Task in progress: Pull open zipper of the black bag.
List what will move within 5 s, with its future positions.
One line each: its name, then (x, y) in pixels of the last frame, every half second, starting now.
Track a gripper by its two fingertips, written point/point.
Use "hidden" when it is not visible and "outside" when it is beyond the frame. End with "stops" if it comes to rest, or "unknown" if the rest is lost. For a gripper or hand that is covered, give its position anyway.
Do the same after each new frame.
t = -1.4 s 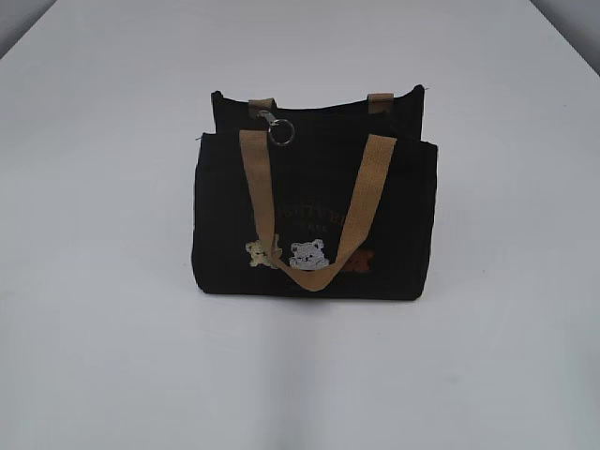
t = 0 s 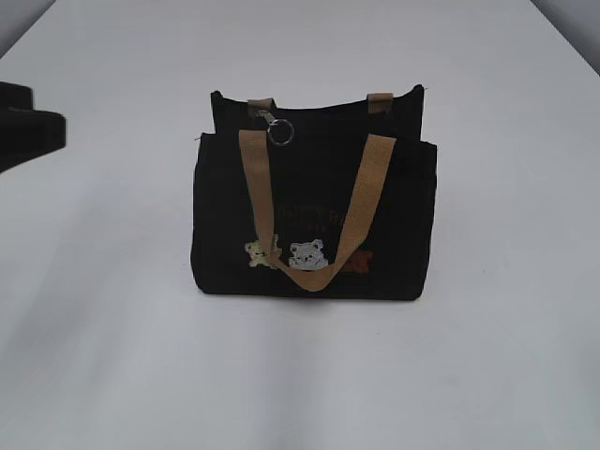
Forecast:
metal zipper pull with ring: (277, 128) (280, 128) (282, 128) (284, 128) (353, 125) (426, 121) (415, 125) (406, 127) stops
robot's left gripper: (42, 104)/(70, 136) (193, 165)/(208, 194) (247, 187)/(250, 191) (248, 187)/(250, 191) (247, 187)/(250, 191) (250, 187)/(252, 191) (160, 226)/(182, 233) outside outside outside outside
robot's right gripper: outside outside outside (316, 105)/(326, 81) (292, 111)/(292, 111) (450, 111)/(452, 110) (513, 186)/(546, 177) outside outside outside outside

